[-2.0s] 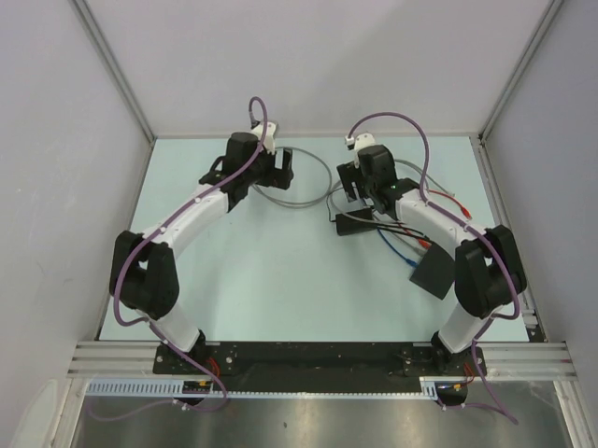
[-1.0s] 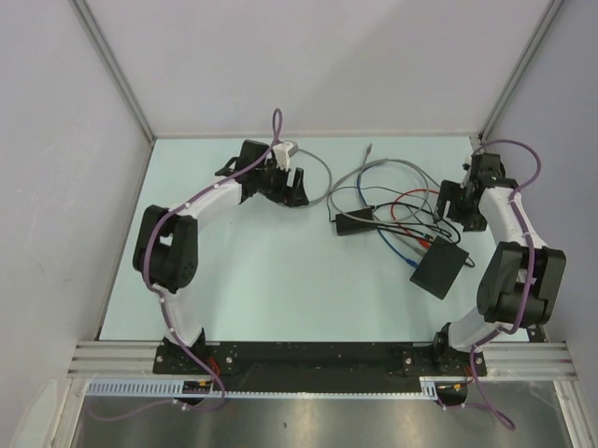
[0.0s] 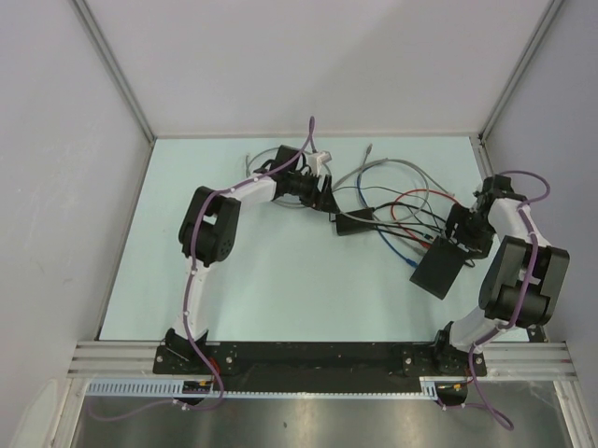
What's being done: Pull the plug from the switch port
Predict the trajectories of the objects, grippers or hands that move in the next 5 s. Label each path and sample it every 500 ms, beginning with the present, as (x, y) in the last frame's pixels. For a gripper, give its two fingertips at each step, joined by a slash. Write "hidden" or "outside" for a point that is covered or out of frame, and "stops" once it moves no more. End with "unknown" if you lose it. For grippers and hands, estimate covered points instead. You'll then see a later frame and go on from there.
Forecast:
black network switch: (439, 267) (439, 267) (439, 267) (425, 257) (401, 256) stops
black power adapter: (355, 222) (355, 222) (355, 222) (343, 225) (318, 229) (315, 229) (315, 229) (315, 229) (315, 229) (313, 227) (308, 228)
long grey cable: (335, 189) (335, 189) (335, 189) (333, 189) (326, 183) (324, 180) stops
blue ethernet cable: (377, 214) (377, 214) (377, 214) (368, 214) (350, 215) stops
red ethernet cable: (423, 213) (423, 213) (423, 213) (393, 209) (368, 208) stops
black ethernet cable: (416, 222) (416, 222) (414, 221) (396, 215) (373, 212) (372, 212) (372, 212) (372, 212) (370, 211) (356, 206) (348, 199)
robot's left gripper: (328, 207)/(339, 211) (332, 211)/(341, 215) (335, 213)/(344, 218) (332, 216)/(341, 221) (306, 218)/(316, 223) (298, 204)/(309, 212) (288, 202)/(300, 208) (285, 212)/(297, 218) (285, 210)/(298, 216) (283, 213)/(296, 219) (273, 213)/(286, 221)
robot's right gripper: (440, 246)/(463, 257) (450, 249)/(474, 262) (443, 245)/(466, 257) (422, 235)/(446, 241) (396, 234)/(420, 236) (410, 209)/(439, 209) (373, 228)/(386, 202) (399, 234)/(409, 205) (402, 269)/(405, 239) (378, 197)/(379, 192) (357, 180)/(363, 160)

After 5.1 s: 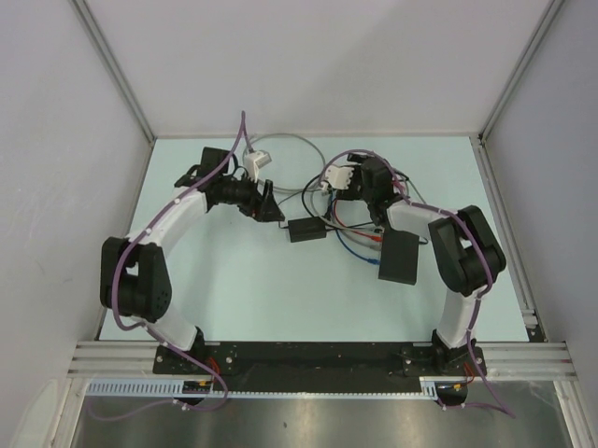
long grey cable: (322, 179) (322, 179) (322, 179) (321, 178) (317, 175) (311, 173) (308, 171) stops
black ethernet cable: (348, 198) (348, 198) (348, 198) (347, 198) (346, 197) (346, 192) (356, 186) (374, 183) (371, 185) (363, 189) (362, 189)
robot's left gripper: (271, 210)/(284, 218) (281, 205)/(290, 219) (292, 188)/(301, 202) (288, 192)/(298, 207) (293, 196)/(302, 211) (306, 195)/(314, 210) (322, 206)/(328, 221) (361, 204)/(366, 221) (354, 212)/(360, 227) (327, 185)/(337, 198) (321, 194)/(331, 207)
robot's right gripper: (358, 180)/(366, 157) (386, 187)/(405, 161) (390, 231)/(390, 231) (385, 228)/(385, 228) (381, 219)/(381, 219) (374, 205)/(374, 205) (382, 218)/(395, 208) (407, 218)/(420, 214) (380, 234)/(393, 230) (372, 254)/(383, 247) (371, 261)/(373, 249)

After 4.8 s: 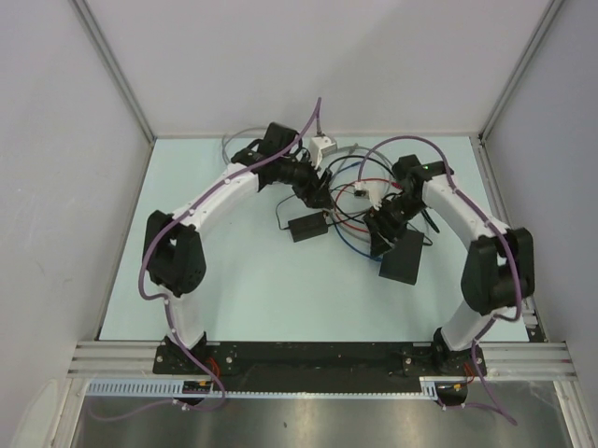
black network switch: (402, 255) (402, 255) (402, 255) (402, 255) (402, 255) (402, 255) (374, 275) (369, 278) stops
blue ethernet cable: (347, 208) (347, 208) (347, 208) (347, 208) (347, 208) (347, 208) (336, 218) stops
red ethernet cable: (361, 203) (361, 203) (361, 203) (361, 203) (361, 203) (361, 203) (354, 214) stops
black ethernet cable: (363, 189) (361, 188) (359, 186) (355, 186) (348, 187) (348, 188) (343, 197) stops
robot's left gripper: (324, 191)/(333, 205) (321, 195)/(330, 208) (368, 231)/(373, 243) (346, 224)/(353, 235) (331, 228)/(339, 241) (329, 229)/(338, 242) (324, 236)/(332, 249) (331, 232)/(337, 243) (313, 267)/(317, 274) (338, 265)/(339, 266) (356, 275)/(356, 275)
robot's right gripper: (372, 256)/(378, 246) (380, 260)/(382, 247) (414, 237)/(415, 236) (399, 234)/(407, 231) (385, 234)/(392, 229) (398, 236)/(405, 228) (378, 251)/(380, 247) (380, 246)/(385, 237) (389, 284)/(392, 280) (398, 276)/(401, 272) (397, 273)/(401, 267)

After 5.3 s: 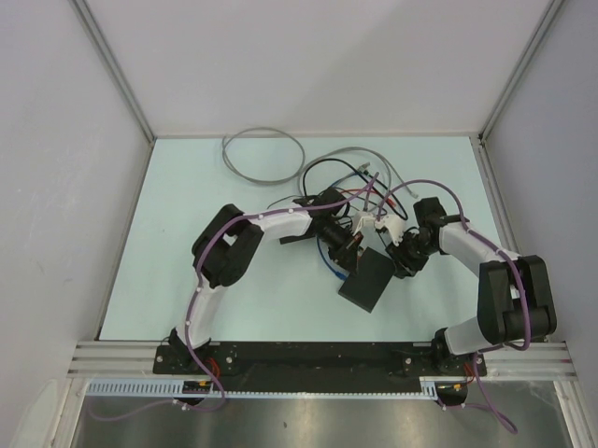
robot's left gripper: (358, 275)/(358, 275) (359, 275)/(359, 275) (360, 275)/(360, 275) (360, 275)/(360, 275) (358, 275)/(358, 275) (357, 270)/(357, 270) (344, 246)/(346, 249) (324, 242)/(330, 251) (321, 252)/(323, 256) (327, 284)/(327, 284) (337, 285)/(337, 285)
robot's right gripper: (398, 274)/(401, 268) (394, 279)/(396, 275) (396, 276)/(396, 276) (397, 277)/(397, 277) (407, 283)/(407, 283) (423, 261)/(423, 261) (427, 203)/(427, 203) (410, 210)/(435, 198) (404, 243)/(409, 242) (395, 262)/(395, 262) (406, 265)/(406, 265)

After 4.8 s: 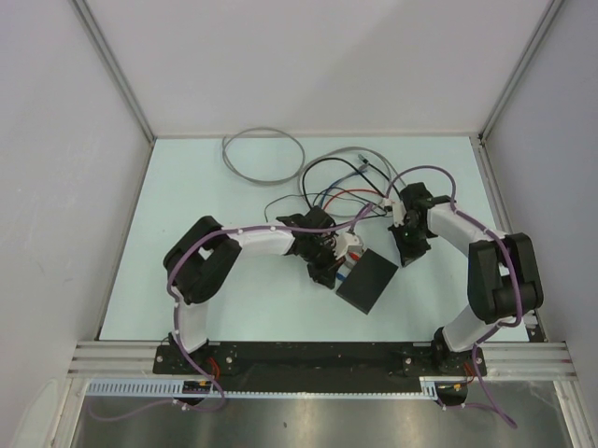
black network switch: (367, 281) (366, 280) (379, 282) (383, 283) (383, 283) (383, 283) (383, 283) (383, 283) (383, 283) (386, 283) (391, 285)
blue ethernet cable: (334, 219) (334, 219) (338, 224) (339, 225) (339, 225) (339, 225) (339, 225) (339, 225) (339, 225) (340, 227) (341, 230)
robot's left gripper: (334, 287)/(334, 287) (341, 284)/(341, 284) (354, 291)/(354, 291) (344, 247)/(346, 258) (365, 218)/(368, 230) (368, 234)/(372, 242) (370, 240)/(374, 246) (371, 248)/(373, 251) (371, 252)/(374, 255) stops
robot's right gripper: (403, 264)/(403, 264) (400, 273)/(400, 273) (392, 256)/(392, 256) (404, 242)/(406, 242) (392, 257)/(397, 253) (393, 276)/(396, 272) (390, 282)/(392, 278) stops

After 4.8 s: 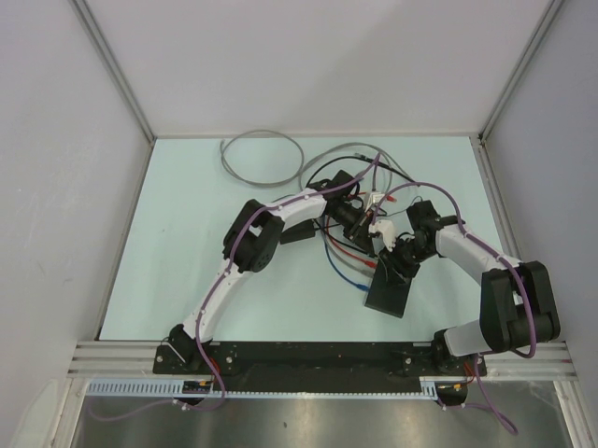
robot's left gripper: (373, 254)/(373, 254) (372, 254)/(372, 254) (367, 249)/(367, 249) (370, 251)/(374, 253) (374, 256)/(376, 257) (375, 257)/(376, 257) (373, 255)/(374, 256) (372, 254)/(373, 255) (364, 256)/(365, 256) (358, 259)/(358, 259) (352, 260)/(353, 261)

